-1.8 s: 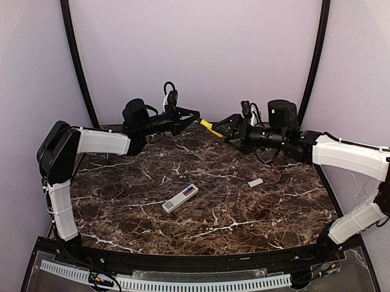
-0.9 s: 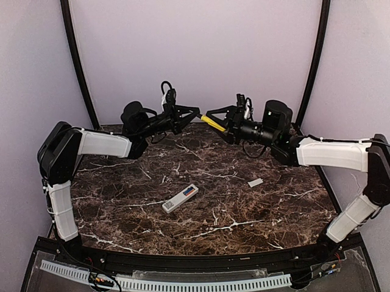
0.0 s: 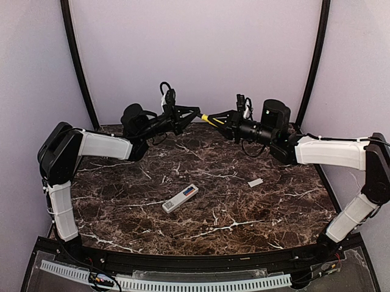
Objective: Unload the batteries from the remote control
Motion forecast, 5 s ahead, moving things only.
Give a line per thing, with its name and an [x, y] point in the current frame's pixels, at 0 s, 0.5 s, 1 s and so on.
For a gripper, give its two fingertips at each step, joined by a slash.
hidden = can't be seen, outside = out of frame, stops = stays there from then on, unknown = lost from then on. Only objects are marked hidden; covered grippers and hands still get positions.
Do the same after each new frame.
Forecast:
yellow-handled screwdriver: [207, 119] [207, 120] [213, 128] [223, 136] [234, 145] [240, 151] stops
white remote control: [180, 198] [180, 198] [180, 198] [180, 198] [180, 198] [180, 198] [180, 198] [180, 198] [181, 198] [182, 197] [187, 185]
orange battery: [190, 192] [190, 192] [190, 192] [190, 192] [190, 192] [190, 192] [190, 192] [190, 192] [190, 192] [191, 190] [197, 180]
blue battery: [188, 190] [188, 190] [188, 190] [188, 190] [188, 190] [188, 190] [188, 190] [188, 190] [189, 190] [190, 189] [195, 178]
robot's left gripper: [199, 111]/[199, 111] [200, 116]/[199, 113] [191, 132]/[191, 123] [159, 136]/[174, 129] [156, 162]/[174, 170] [163, 193]/[176, 204] [165, 199]/[176, 209] [170, 201]/[178, 210] [172, 201]/[179, 207] [172, 200]/[178, 206] [176, 188]/[182, 195]
robot's right gripper: [208, 118]/[210, 121] [208, 120]/[209, 122] [215, 128]/[217, 131] [223, 136]/[225, 138] [235, 145]/[237, 147] [243, 151]/[246, 153] [244, 152]/[247, 154] stops

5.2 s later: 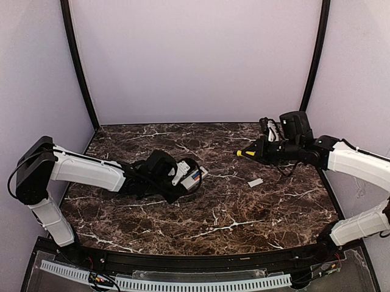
yellow-handled screwdriver: [241, 153] [239, 162] [237, 172] [235, 180] [236, 188] [235, 193] stops
white remote control: [190, 181] [197, 183] [201, 190] [204, 198] [203, 204] [203, 208] stops
orange battery: [199, 176] [207, 178] [212, 186] [215, 195] [214, 202] [212, 206] stops
blue battery: [197, 174] [206, 176] [211, 184] [214, 192] [213, 200] [212, 204] stops
robot's left gripper: [180, 184]/[186, 191] [187, 184]/[191, 192] [191, 192]/[194, 200] [194, 199]/[197, 207] [193, 204]/[196, 212] [192, 208]/[195, 216] stops
robot's right gripper: [243, 152]/[246, 154] [241, 164]/[244, 164] [239, 171]/[241, 171] [237, 179]/[240, 179] [238, 187]/[241, 187] [236, 191]/[239, 190] stops

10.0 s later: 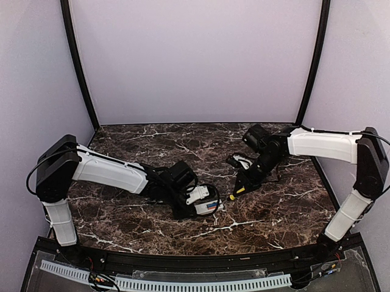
yellow-handled screwdriver: [233, 196] [235, 201] [236, 209] [235, 209] [235, 209] [234, 209] [233, 209] [229, 209] [222, 209] [221, 209] [224, 209]
white remote control: [204, 209] [203, 208] [201, 208] [200, 207] [200, 207] [200, 207] [199, 207] [200, 207] [202, 207] [203, 205] [204, 201]
orange battery: [213, 207] [213, 207] [212, 206] [211, 206] [211, 206] [211, 206] [210, 206] [210, 206] [207, 217] [206, 234] [211, 246]
blue battery: [213, 204] [212, 204] [211, 204] [210, 203] [210, 203] [209, 203] [208, 203] [209, 203] [211, 203] [213, 201] [213, 197]
robot's left gripper: [193, 208]/[195, 216] [193, 208]/[195, 216] [192, 208]/[194, 216] [191, 207]/[193, 216] [191, 207]/[193, 216] [191, 207]/[193, 216] [190, 207]/[192, 216] [189, 207]/[191, 216] [194, 206]/[197, 215] [195, 206]/[197, 215] [194, 198]/[197, 207]
robot's right gripper: [234, 196]/[236, 195] [237, 205]/[239, 205] [235, 213]/[237, 213] [235, 213]/[237, 213] [235, 213]/[237, 213] [234, 213]/[236, 214] [233, 213]/[235, 214] [231, 214]/[234, 214] [218, 213]/[218, 214] [218, 213]/[219, 214] [224, 212]/[225, 212]

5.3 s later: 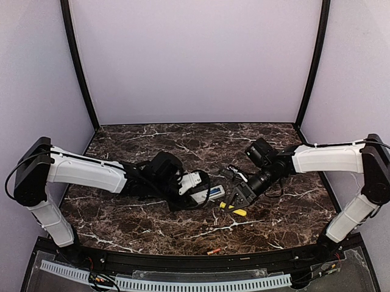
yellow-handled screwdriver: [226, 207] [228, 203] [224, 201] [220, 202] [219, 204] [219, 203] [220, 198] [218, 183] [218, 177] [218, 176] [220, 174]
white remote control: [205, 196] [201, 206] stops
robot's left gripper: [193, 195]/[196, 204] [190, 201]/[193, 212] [193, 183]/[196, 200] [205, 191]/[203, 205] [215, 199]/[212, 210] [214, 199]/[212, 206] [214, 197]/[213, 201] [215, 185]/[215, 189] [217, 180]/[217, 183] [217, 178]/[218, 181] [219, 178]/[219, 181]
robot's right gripper: [226, 210]/[227, 210] [228, 206]/[229, 206] [224, 202]/[226, 202] [218, 208]/[220, 208] [218, 209]/[219, 208] [217, 209]/[218, 209] [214, 202]/[218, 201] [218, 186]/[226, 185] [217, 181]/[228, 181] [217, 180]/[226, 181] [219, 173]/[226, 175]

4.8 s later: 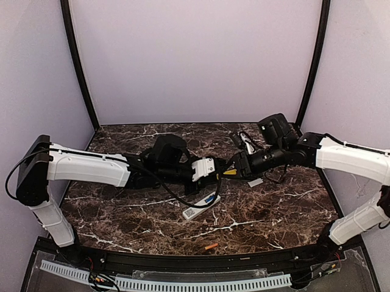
yellow-handled screwdriver: [219, 175] [221, 174] [223, 174] [226, 175] [231, 176] [235, 177] [235, 177] [236, 177] [237, 178] [239, 184] [232, 182]
white remote control: [201, 206] [201, 206] [201, 206] [201, 206] [201, 206] [201, 206] [201, 206] [202, 205] [202, 204] [203, 199] [205, 194]
blue battery: [210, 199] [210, 199] [210, 199] [210, 199] [210, 199] [210, 199] [210, 199] [211, 199] [211, 198] [211, 194] [213, 188]
robot's left gripper: [218, 178]/[219, 182] [219, 177]/[219, 181] [219, 177]/[219, 181] [206, 166]/[213, 193] [183, 177]/[195, 195] [184, 195]/[194, 210] [189, 202]/[198, 215] [190, 205]/[197, 216] [191, 208]/[195, 215] [191, 204]/[197, 210] [195, 200]/[202, 206]
robot's right gripper: [220, 174]/[228, 176] [218, 175]/[222, 176] [219, 175]/[221, 176] [224, 176]/[227, 176] [230, 176]/[233, 176] [234, 177]/[237, 178] [235, 177]/[238, 178] [235, 177]/[238, 178] [236, 177]/[239, 178] [237, 183]/[240, 185] [231, 182]/[234, 183]

